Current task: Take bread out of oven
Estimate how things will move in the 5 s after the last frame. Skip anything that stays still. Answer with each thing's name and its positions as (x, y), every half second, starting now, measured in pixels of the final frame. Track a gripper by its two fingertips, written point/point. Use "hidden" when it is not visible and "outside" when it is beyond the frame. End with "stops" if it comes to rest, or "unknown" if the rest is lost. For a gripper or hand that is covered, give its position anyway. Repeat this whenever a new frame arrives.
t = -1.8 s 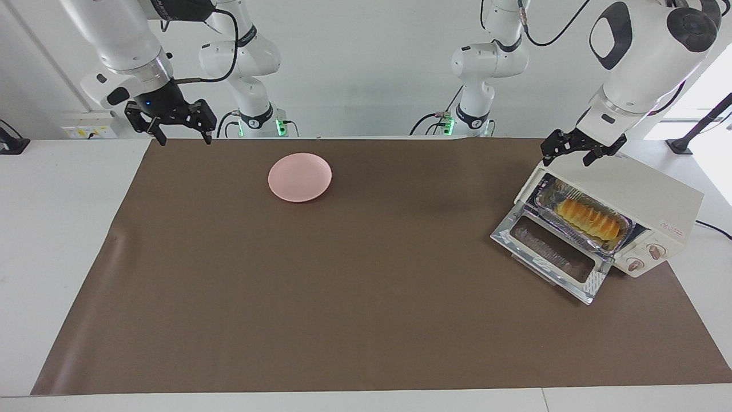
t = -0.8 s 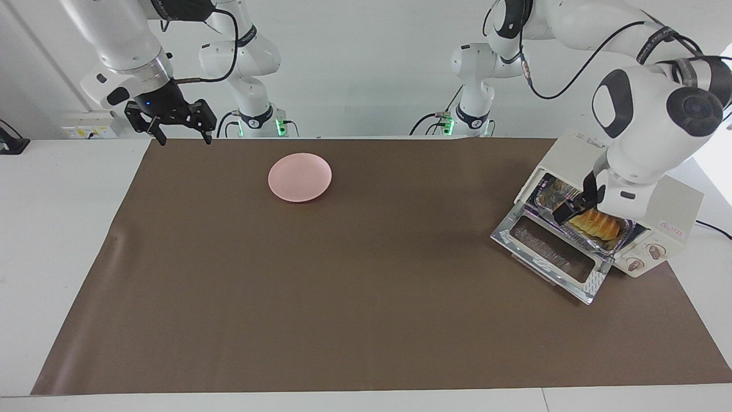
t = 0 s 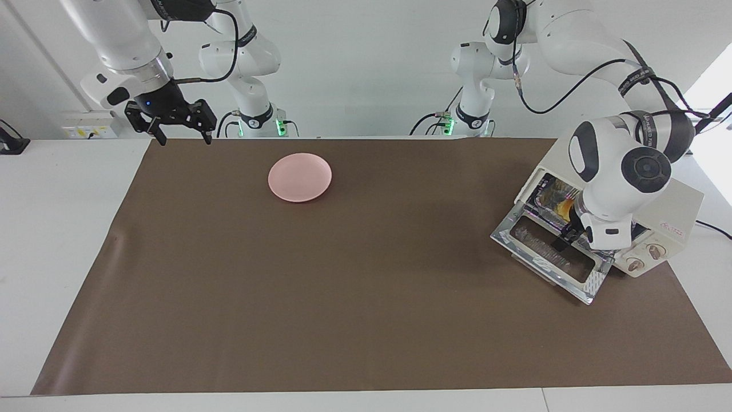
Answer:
yellow ridged bread: (588, 220) (588, 220) (586, 221) (536, 237) (493, 249) (438, 247) (393, 245) stops
foil tray: (582, 215) (582, 215) (578, 218) (532, 231) (491, 241) (435, 239) (390, 237) stops
robot's left gripper: (558, 243)/(579, 219) (547, 245)/(566, 220) (550, 239)/(557, 230) (542, 244)/(543, 244) (399, 224)/(400, 224) (363, 229)/(364, 229) (372, 234)/(394, 230) (491, 203)/(523, 189) (564, 157)/(597, 145) (558, 147)/(593, 140) (548, 147)/(584, 142)

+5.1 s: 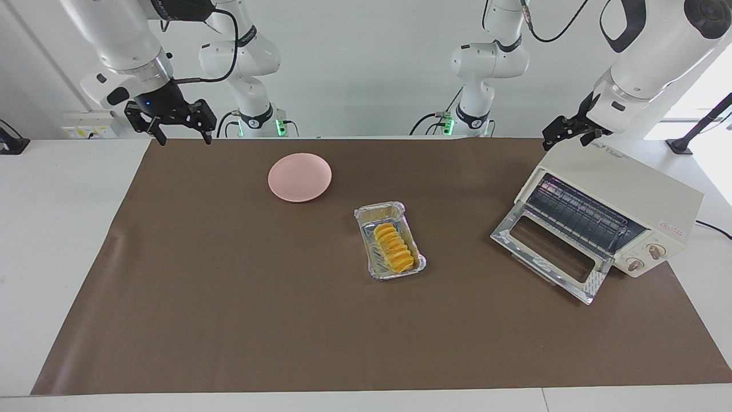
yellow ridged bread: (393, 248) (393, 248) (393, 248) (393, 248) (393, 248) (393, 248) (393, 248) (392, 250) (359, 264) (303, 271) (287, 263)
foil tray: (390, 240) (390, 240) (390, 240) (390, 240) (390, 240) (390, 240) (390, 240) (387, 242) (355, 256) (297, 264) (280, 256)
robot's right gripper: (165, 142)/(208, 141) (165, 142)/(208, 141) (164, 142)/(206, 141) (170, 149)/(212, 145) (275, 192)/(312, 186) (338, 221)/(369, 218) (345, 234)/(370, 233) (356, 236)/(365, 236) (348, 241)/(348, 241) (264, 254)/(265, 254) (258, 240)/(259, 240)

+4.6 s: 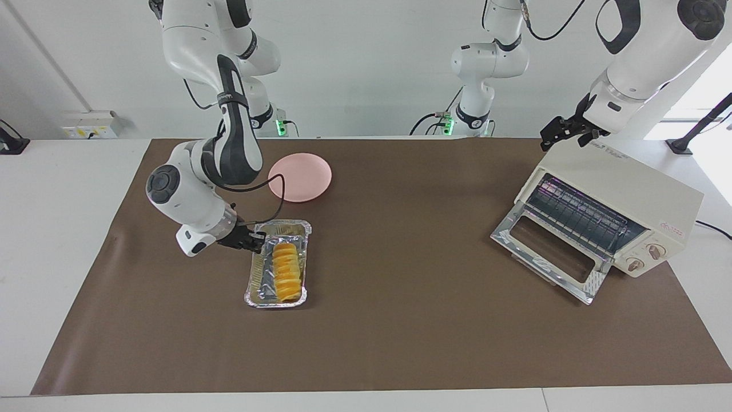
yellow ridged bread: (286, 271) (287, 260) (290, 251) (291, 250) (291, 250) (293, 252) (294, 252) (289, 202) (290, 164) (294, 171) (295, 178)
foil tray: (279, 264) (280, 252) (283, 244) stops
robot's right gripper: (258, 251)/(259, 251) (259, 237)/(259, 237) (258, 231)/(264, 231) (269, 233)/(298, 233) (274, 246)/(303, 247) (281, 248)/(298, 249) (289, 248)/(292, 248) (277, 198)/(280, 198) (288, 155)/(290, 155) (293, 172)/(295, 172) (294, 178)/(298, 179)

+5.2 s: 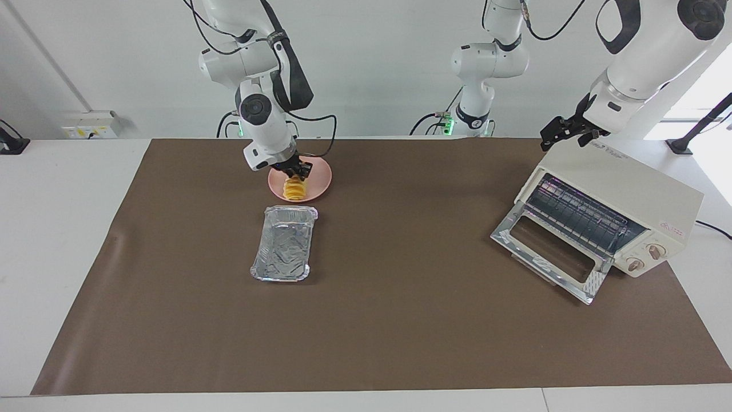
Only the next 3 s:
robot's right gripper: (292, 176)/(302, 179) (275, 169)/(304, 174) (214, 173)/(252, 170) (193, 170)/(233, 167) (175, 166)/(216, 165) (168, 165)/(210, 165) (169, 165)/(210, 165)

